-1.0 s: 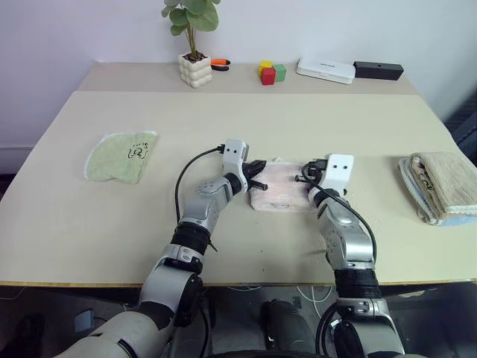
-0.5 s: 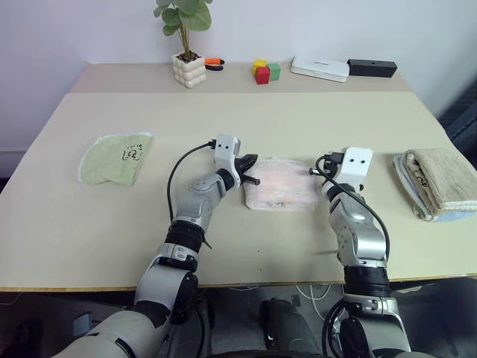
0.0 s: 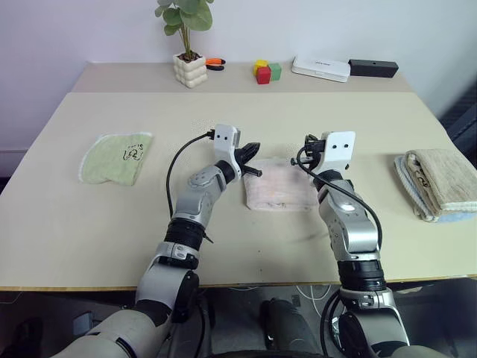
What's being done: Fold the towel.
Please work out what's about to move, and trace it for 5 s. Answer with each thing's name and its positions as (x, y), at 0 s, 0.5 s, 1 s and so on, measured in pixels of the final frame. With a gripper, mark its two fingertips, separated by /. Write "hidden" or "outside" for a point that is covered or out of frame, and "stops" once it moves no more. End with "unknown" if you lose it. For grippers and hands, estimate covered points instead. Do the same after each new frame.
pink towel: (282, 184) (282, 184) (282, 184) (284, 184) (288, 185) (292, 185) (255, 155) (209, 118) (162, 81) (131, 94) (124, 121)
left gripper: (261, 174)/(260, 144) (250, 180)/(247, 164) (239, 186)/(233, 184) (245, 182)/(238, 187) (258, 182)/(253, 186) (272, 183)/(267, 186) (238, 151)/(233, 155) (194, 113)/(191, 119) (151, 75)/(148, 82) (120, 92)/(119, 99) (113, 123)/(113, 130)
right gripper: (291, 161)/(308, 138) (301, 171)/(319, 146) (310, 182)/(330, 154) (315, 184)/(336, 156) (317, 182)/(339, 154) (320, 181)/(342, 151) (317, 180)/(338, 152) (313, 181)/(333, 152) (309, 181)/(327, 153) (310, 184)/(327, 156) (312, 185)/(328, 156)

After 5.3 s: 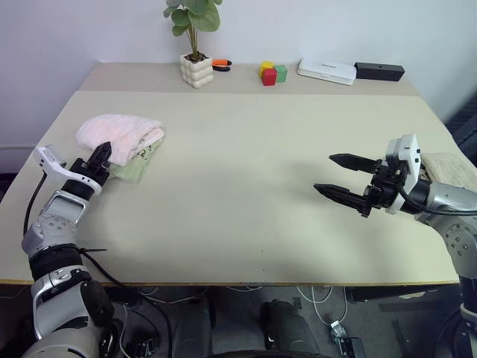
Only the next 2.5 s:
left gripper: (109, 142)/(109, 148) (119, 154)/(119, 160) (106, 145)/(107, 152) (142, 157)/(134, 158) (197, 164)/(180, 154) (237, 167)/(219, 149)
right gripper: (313, 185)/(329, 157) (312, 186)/(327, 157) (312, 186)/(326, 157) (310, 186)/(325, 157) (316, 182)/(333, 156) (332, 177)/(352, 153)

